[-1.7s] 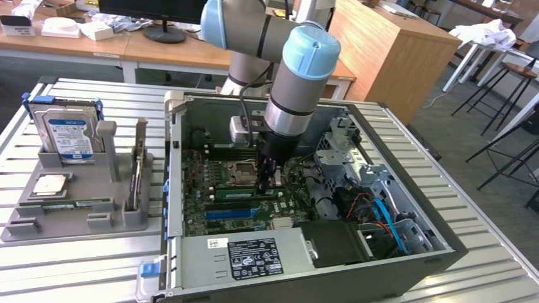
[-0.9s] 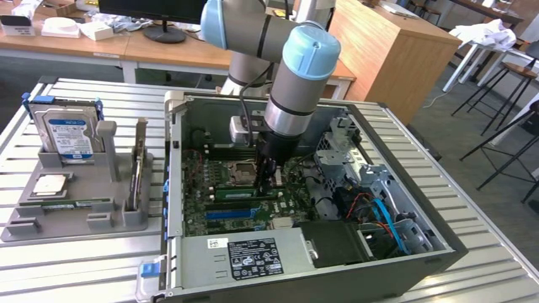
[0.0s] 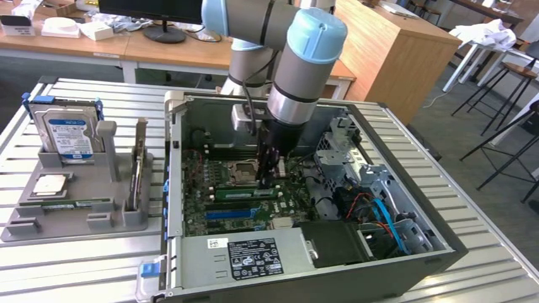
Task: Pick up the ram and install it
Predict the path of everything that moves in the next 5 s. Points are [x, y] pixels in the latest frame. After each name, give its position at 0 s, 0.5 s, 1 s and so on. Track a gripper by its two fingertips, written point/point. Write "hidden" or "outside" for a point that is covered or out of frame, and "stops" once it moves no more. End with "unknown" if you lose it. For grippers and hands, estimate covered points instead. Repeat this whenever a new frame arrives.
black robot gripper: [263, 189]/[263, 185] [264, 184]/[264, 180] [266, 179]/[266, 176] [268, 174]/[268, 171] [270, 169]/[270, 165] [272, 163]/[272, 159] [274, 157]/[274, 153] [277, 150]/[277, 147] [278, 146]/[278, 142] [279, 142]/[279, 139] [280, 138]/[280, 135]

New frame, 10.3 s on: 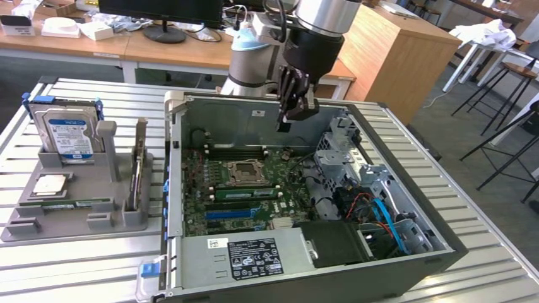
black robot gripper: [283, 131]/[283, 129] [287, 132]/[287, 129] [291, 132]/[291, 130] [296, 132]/[296, 130] [299, 132]/[299, 130] [299, 133]/[299, 130] [299, 134]/[299, 131] [298, 135]/[298, 133] stops

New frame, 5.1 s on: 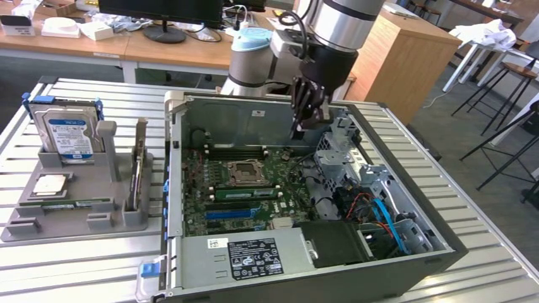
black robot gripper: [296, 139]/[296, 136] [296, 141]/[296, 138] [295, 144]/[295, 141] [294, 146]/[294, 144] [292, 149]/[292, 147] [291, 152]/[291, 150] [290, 156]/[290, 154] [289, 160]/[289, 157] [288, 163]/[288, 160] [287, 166]/[287, 163] [286, 169]/[286, 166]

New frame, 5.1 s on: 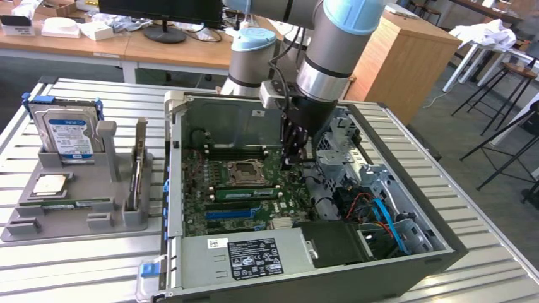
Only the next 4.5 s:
black robot gripper: [286, 169]/[286, 167] [285, 172]/[285, 169] [284, 174]/[284, 172] [283, 176]/[283, 174] [282, 178]/[282, 176] [282, 180]/[282, 177] [281, 181]/[281, 179] [281, 183]/[281, 180] stops

